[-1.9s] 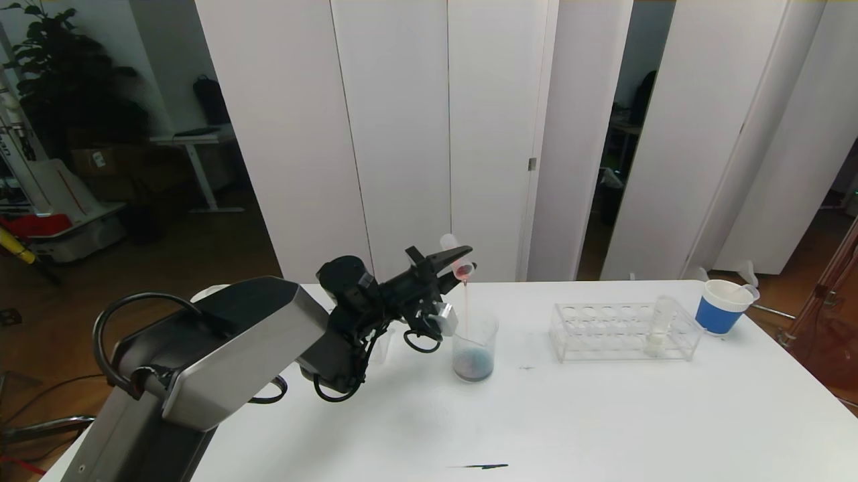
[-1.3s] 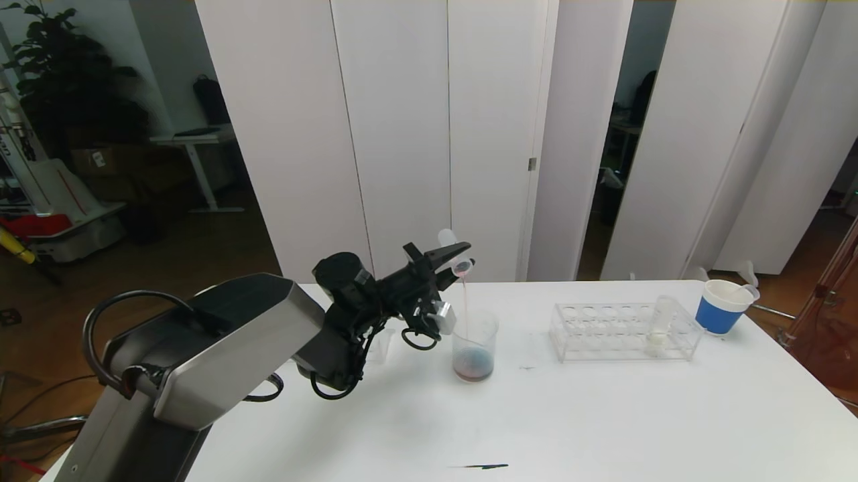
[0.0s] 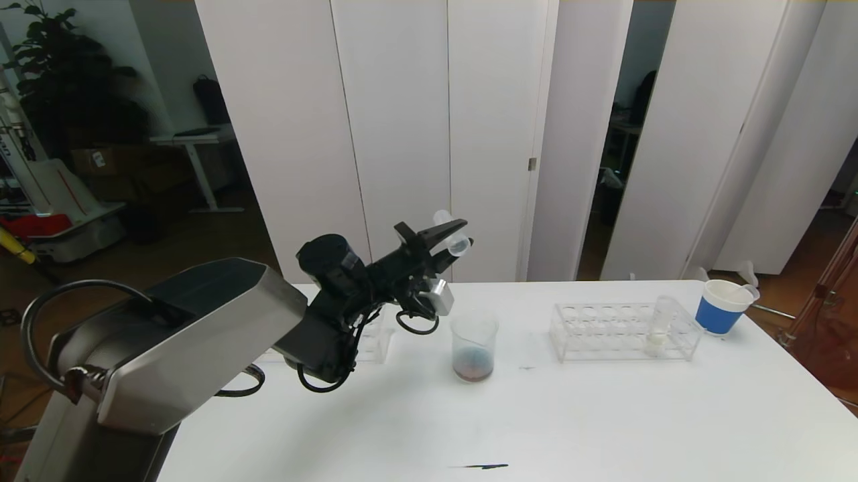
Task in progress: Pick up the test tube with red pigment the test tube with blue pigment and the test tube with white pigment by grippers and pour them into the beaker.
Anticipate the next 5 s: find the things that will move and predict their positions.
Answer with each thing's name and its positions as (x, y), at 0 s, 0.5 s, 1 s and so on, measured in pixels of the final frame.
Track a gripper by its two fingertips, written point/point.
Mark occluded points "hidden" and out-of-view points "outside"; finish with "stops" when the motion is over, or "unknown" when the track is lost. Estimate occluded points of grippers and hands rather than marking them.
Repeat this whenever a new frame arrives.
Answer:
test tube with red pigment: (450, 233) (430, 245) (402, 258) (323, 248) hidden hidden hidden (198, 290) (209, 292) stops
left gripper: (466, 221)/(472, 241) (438, 225)/(454, 244) (399, 232)/(423, 245) (311, 220)/(336, 222) (206, 193)/(232, 194) (156, 210)/(182, 210) (166, 248)/(190, 248) (185, 267)/(209, 267) (197, 275)/(221, 275) (205, 278)/(230, 278) (205, 277)/(235, 277)

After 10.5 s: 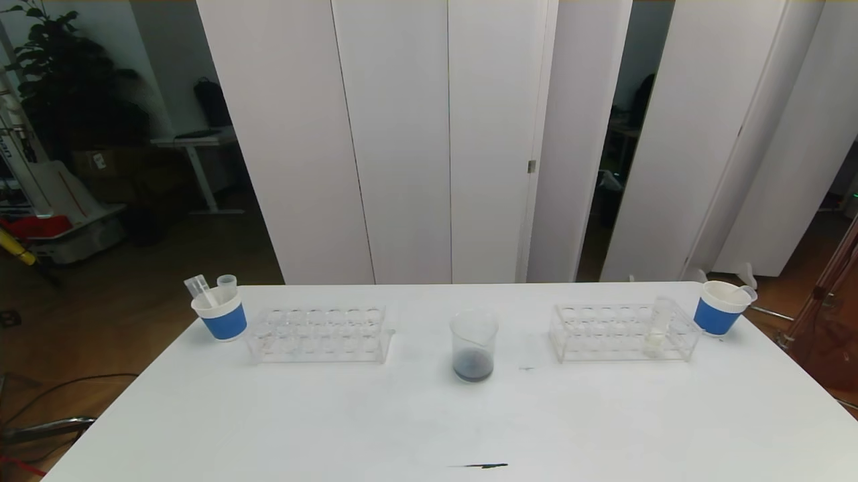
test tube with white pigment: (660, 327) (660, 327) (660, 327) (660, 327) (660, 327) (660, 327) (660, 327) (660, 326) (660, 324) (660, 317) (647, 266)
right gripper: outside outside (738, 251)/(782, 251) (689, 303)/(744, 303) (671, 323)/(730, 321) (647, 317)/(702, 315) (629, 312)/(682, 309) (633, 309)/(672, 307) (644, 306)/(665, 305) (644, 297)/(665, 297) (629, 247)/(649, 246)

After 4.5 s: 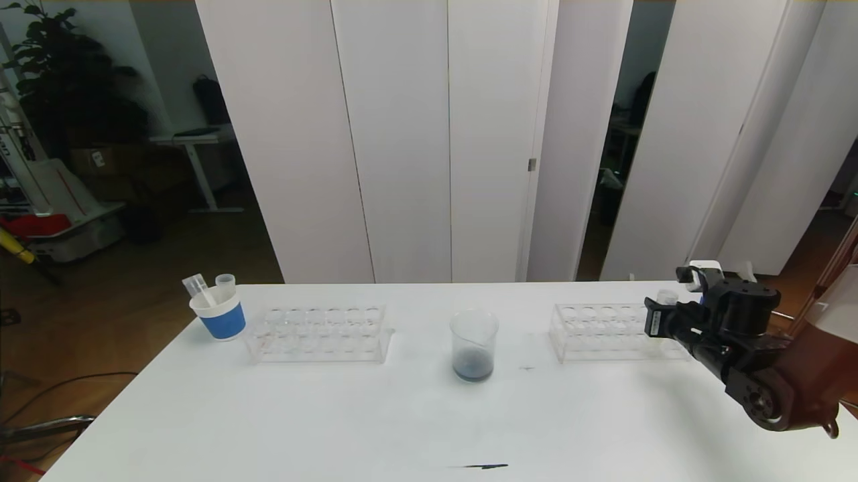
test tube with white pigment: (661, 320) (648, 269) (634, 219) (612, 183) (540, 216) (514, 242) (504, 248) (495, 250) (488, 253) stops
right gripper: (645, 300)/(666, 300) (630, 250)/(651, 250) (614, 200)/(635, 200) (591, 166)/(611, 164) (517, 204)/(537, 195) (487, 233)/(507, 219) (478, 245)/(493, 228) (473, 253)/(481, 234) (468, 262)/(470, 241) stops

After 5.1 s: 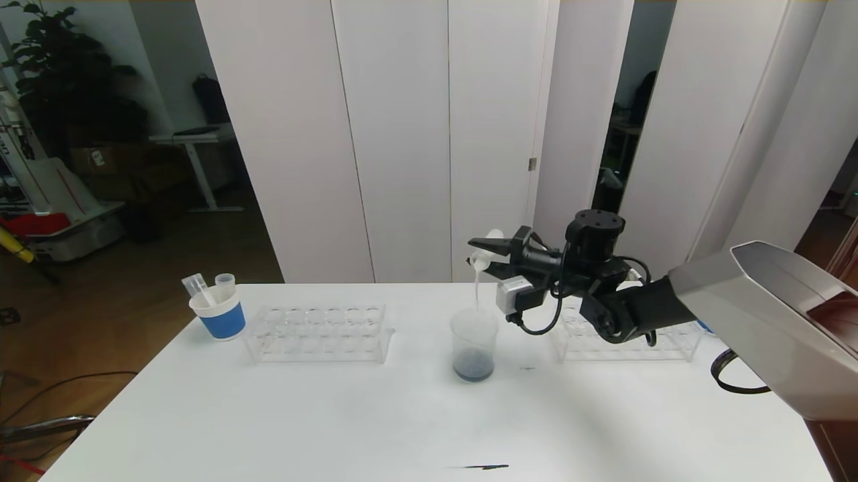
test tube with white pigment: (487, 250) (486, 246) (485, 241) (483, 239) (480, 237) (485, 213) (517, 213) (535, 226) (570, 229) (680, 190) (787, 176)
right gripper: (466, 260)/(468, 241) (466, 257)/(467, 238) (465, 254)/(466, 236) (463, 252)/(463, 235) (460, 250)/(460, 234) (463, 220)/(467, 202) (491, 209)/(507, 196) (517, 212)/(537, 209) (554, 213)/(576, 211) (668, 170)/(690, 169) (777, 154)/(801, 156)

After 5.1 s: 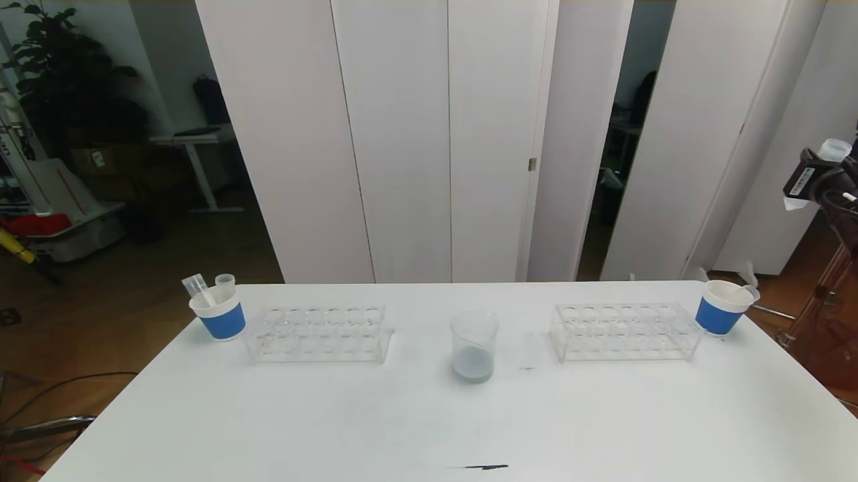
test tube with white pigment: (814, 175) (763, 235) (739, 266) (730, 282) (730, 274) (699, 298) (685, 319) (687, 331) (689, 343) (695, 343) (706, 341)
right gripper: (804, 153)/(828, 155) (753, 215)/(775, 217) (727, 248)/(748, 249) (713, 267)/(734, 267) (707, 270)/(735, 271) (704, 265)/(747, 266) (712, 245)/(767, 245) (726, 216)/(789, 217) (740, 187)/(811, 189) outside outside

